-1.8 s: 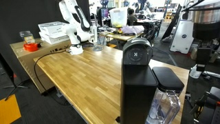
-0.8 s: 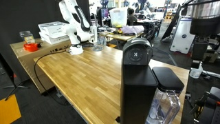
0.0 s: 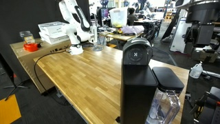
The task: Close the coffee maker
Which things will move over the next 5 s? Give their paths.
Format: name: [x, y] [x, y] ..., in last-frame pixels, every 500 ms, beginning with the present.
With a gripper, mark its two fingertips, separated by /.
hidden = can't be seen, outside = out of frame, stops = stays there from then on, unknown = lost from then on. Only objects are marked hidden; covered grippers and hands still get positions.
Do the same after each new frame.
gripper: [186, 53]/[193, 58] [184, 54]/[193, 59] [184, 54]/[193, 60] [174, 54]/[181, 58] [159, 49]/[164, 52] [158, 49]/[164, 52] [158, 49]/[164, 52] [161, 41]/[168, 44] [161, 45]/[169, 47] [160, 47]/[168, 49] [160, 47]/[169, 49]

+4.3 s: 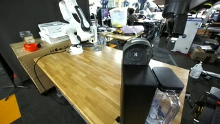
gripper: [160, 47]/[168, 49] [160, 47]/[168, 49] [160, 48]/[169, 49] [161, 48]/[172, 48] [162, 48]/[172, 49] [162, 48]/[172, 49] [162, 50]/[170, 51] [165, 50]/[167, 50] [166, 51]/[166, 51] [165, 55]/[165, 55] [155, 57]/[155, 57]

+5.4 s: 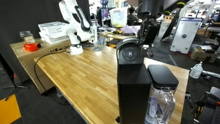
black coffee maker: [142, 85] [147, 86] [147, 86] [147, 86] [147, 86] [147, 86] [147, 85] [147, 86] [147, 87] [146, 88] [146, 89]
gripper: [143, 56]/[143, 56] [134, 48]/[134, 48] [134, 47]/[134, 47] [135, 47]/[135, 47] [136, 47]/[136, 47] [136, 46]/[136, 46] [137, 39]/[137, 39] [139, 40]/[139, 40] [140, 46]/[140, 46] [139, 49]/[139, 49] [138, 49]/[138, 49]

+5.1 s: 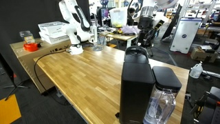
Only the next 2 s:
gripper: [138, 50]/[138, 50] [138, 51]/[138, 51] [139, 51]/[139, 51] [143, 46]/[143, 46] [155, 38]/[159, 37]

